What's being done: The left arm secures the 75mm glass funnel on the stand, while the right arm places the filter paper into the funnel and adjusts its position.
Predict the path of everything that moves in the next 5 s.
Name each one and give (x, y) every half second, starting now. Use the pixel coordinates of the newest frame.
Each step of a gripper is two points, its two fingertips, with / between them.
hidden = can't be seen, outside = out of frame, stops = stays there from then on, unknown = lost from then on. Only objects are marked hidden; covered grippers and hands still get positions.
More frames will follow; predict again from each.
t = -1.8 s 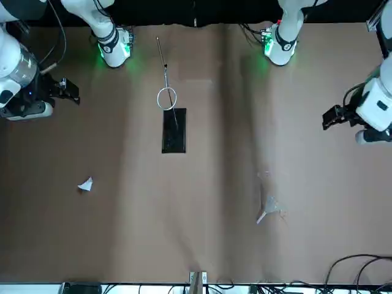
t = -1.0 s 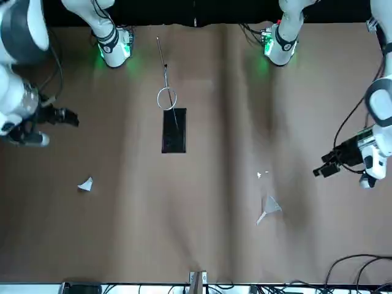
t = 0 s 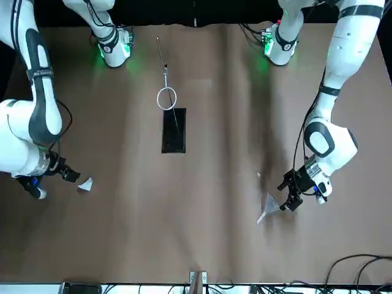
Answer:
clear glass funnel: (270, 208) (270, 208) (270, 208) (269, 210) (267, 212) (261, 205) (254, 193) (248, 177) (244, 160) (248, 152) (253, 154)
white folded filter paper: (86, 185) (86, 185) (86, 185) (86, 185) (86, 184) (86, 180) (86, 175) (87, 165) (88, 145) (96, 131) (102, 126)
left gripper: (74, 182)/(80, 175) (76, 188)/(82, 182) (78, 195)/(84, 188) (80, 195)/(86, 189) (82, 194)/(87, 189) (82, 192)/(88, 185) (83, 188)/(89, 179) (84, 180)/(92, 170) (85, 160)/(92, 149) (94, 147)/(101, 135) (100, 143)/(106, 131)
right gripper: (282, 209)/(279, 189) (279, 213)/(277, 195) (277, 216)/(275, 201) (276, 215)/(275, 205) (275, 213)/(274, 209) (270, 204)/(269, 202) (263, 193)/(261, 190) (256, 178)/(255, 175) (249, 161)/(248, 158) (251, 150)/(250, 147) (255, 148)/(253, 146)

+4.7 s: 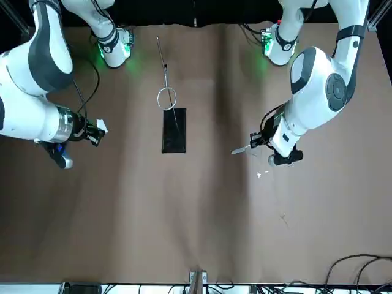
clear glass funnel: (251, 151) (255, 156) (252, 155) (243, 149) (222, 126) (200, 90) (177, 72) (167, 70) (164, 79) (161, 86) (162, 93)
white folded filter paper: (100, 127) (102, 126) (109, 120) (117, 114) (123, 109) (128, 98) (122, 93) (119, 91) (120, 91) (123, 89) (124, 88)
left gripper: (98, 144)/(105, 132) (100, 142)/(107, 130) (108, 137)/(114, 124) (117, 133)/(122, 119) (125, 125)/(128, 114) (133, 113)/(135, 105) (127, 111)/(129, 101) (125, 110)/(127, 100) (126, 109)/(128, 99) (128, 108)/(130, 98) (128, 107)/(130, 96)
right gripper: (252, 148)/(251, 145) (256, 149)/(254, 146) (253, 147)/(251, 144) (245, 139)/(242, 136) (227, 115)/(225, 112) (205, 78)/(203, 76) (185, 63)/(183, 61) (176, 62)/(173, 61) (172, 72)/(170, 70) (169, 79)/(167, 77) (170, 86)/(167, 85)

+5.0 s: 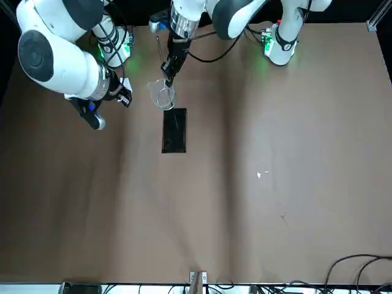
white folded filter paper: (124, 88) (129, 84) (131, 83) (132, 83) (132, 83) (132, 83) (134, 85) (143, 88) (157, 93) (163, 97) (166, 98)
left gripper: (128, 107)/(130, 96) (134, 102)/(137, 93) (135, 101)/(138, 92) (135, 101)/(139, 92) (135, 101)/(139, 92) (135, 101)/(139, 92) (138, 102)/(141, 93) (146, 103)/(149, 94) (161, 109)/(164, 101) (167, 110)/(170, 103) (170, 109)/(173, 102)
right gripper: (170, 86)/(167, 85) (171, 90)/(168, 89) (171, 92)/(168, 90) (170, 94)/(167, 91) (166, 99)/(176, 88) (166, 99)/(175, 85) (182, 99)/(187, 92) (221, 113)/(230, 108) (275, 118)/(278, 108) (282, 102)/(282, 95) (302, 106)/(299, 100)

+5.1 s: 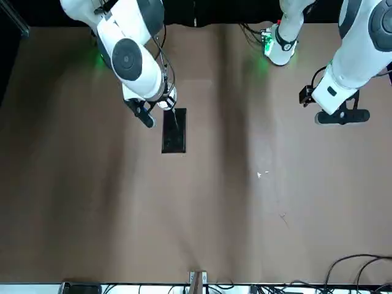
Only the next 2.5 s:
left gripper: (171, 108)/(174, 102) (156, 111)/(159, 105) (142, 114)/(144, 108) (104, 130)/(104, 124) (81, 133)/(81, 127) (74, 124)/(73, 118)
right gripper: (304, 107)/(301, 101) (316, 106)/(315, 97) (329, 105)/(328, 93) (335, 93)/(363, 87) (329, 97)/(357, 92) (331, 97)/(358, 92)

